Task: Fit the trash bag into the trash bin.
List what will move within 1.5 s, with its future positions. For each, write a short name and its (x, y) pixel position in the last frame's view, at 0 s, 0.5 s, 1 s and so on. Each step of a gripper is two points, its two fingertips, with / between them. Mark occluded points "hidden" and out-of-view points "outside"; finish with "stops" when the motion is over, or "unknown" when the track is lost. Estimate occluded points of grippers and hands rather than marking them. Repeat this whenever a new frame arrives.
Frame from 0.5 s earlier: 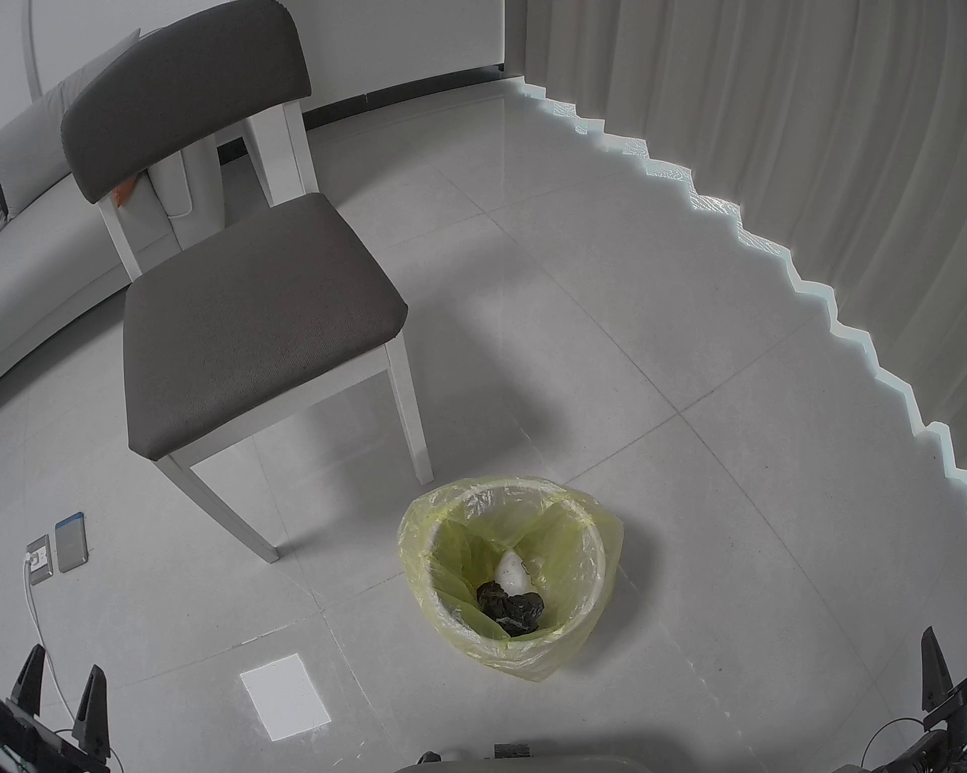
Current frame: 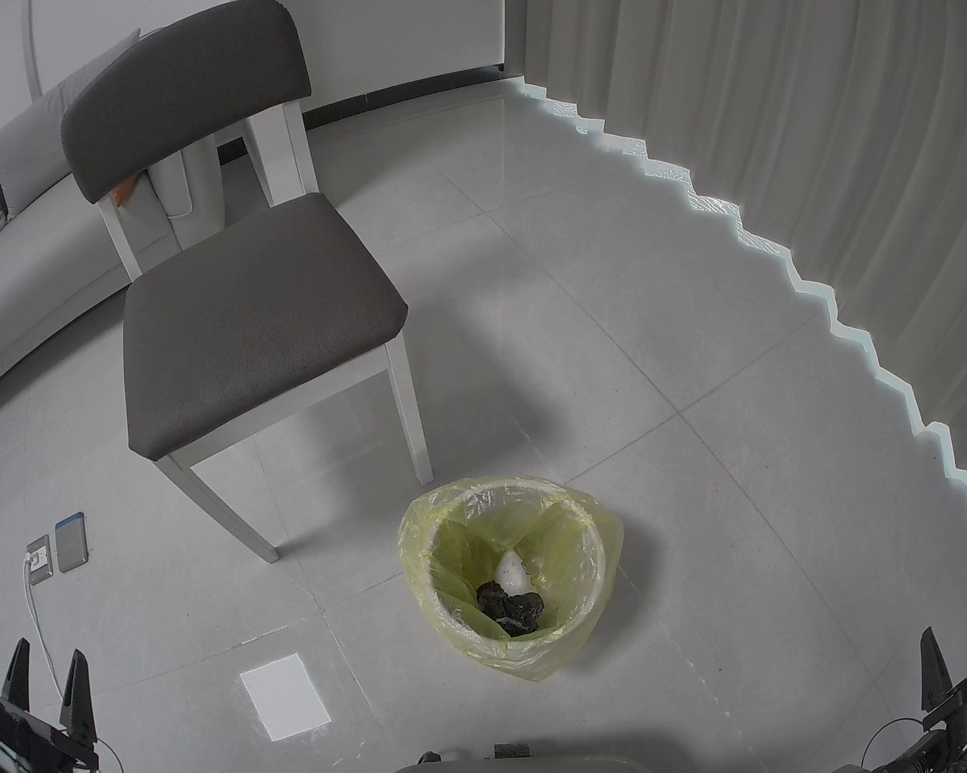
robot's left gripper: (32, 645)/(88, 659) (32, 645)/(90, 660) (56, 649)/(128, 691) (52, 648)/(122, 686)
robot's right gripper: (931, 628)/outside (918, 642)/outside stops

